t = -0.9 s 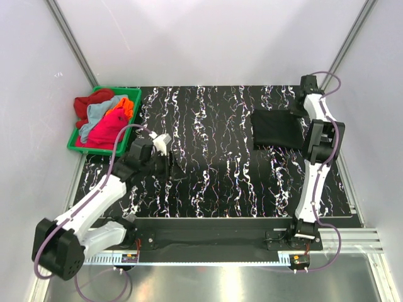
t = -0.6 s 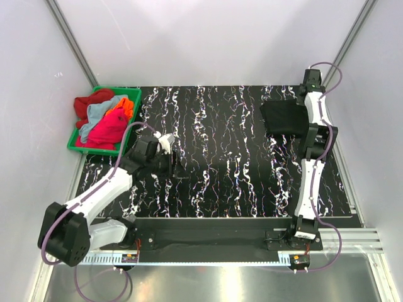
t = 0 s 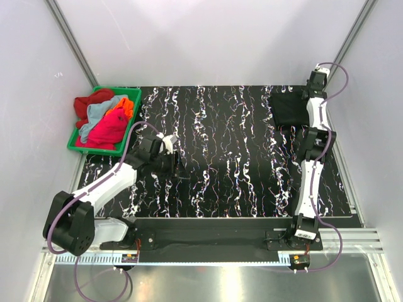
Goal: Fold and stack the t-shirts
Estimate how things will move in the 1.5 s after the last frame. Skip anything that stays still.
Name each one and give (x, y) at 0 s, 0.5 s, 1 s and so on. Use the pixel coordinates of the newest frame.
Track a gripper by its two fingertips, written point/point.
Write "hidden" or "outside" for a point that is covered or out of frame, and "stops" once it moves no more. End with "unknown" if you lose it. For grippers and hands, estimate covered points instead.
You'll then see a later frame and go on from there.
left gripper: (190, 177)/(186, 178) (190, 176)/(186, 177) (184, 189)/(181, 191) (182, 193)/(178, 197)
right gripper: (302, 96)/(304, 98) (307, 95)/(312, 98) (286, 115)/(296, 119) (258, 174)/(270, 189)

